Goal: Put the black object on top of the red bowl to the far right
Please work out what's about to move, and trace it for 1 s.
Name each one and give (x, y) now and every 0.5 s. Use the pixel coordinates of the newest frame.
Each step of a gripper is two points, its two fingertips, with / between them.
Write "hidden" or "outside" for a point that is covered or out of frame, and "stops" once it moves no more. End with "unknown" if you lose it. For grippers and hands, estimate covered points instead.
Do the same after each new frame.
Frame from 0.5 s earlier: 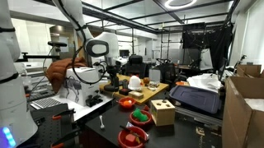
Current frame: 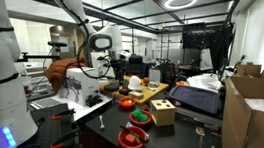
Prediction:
gripper: (122, 85)/(118, 80) (126, 72)/(121, 67) (128, 65)/(123, 61)

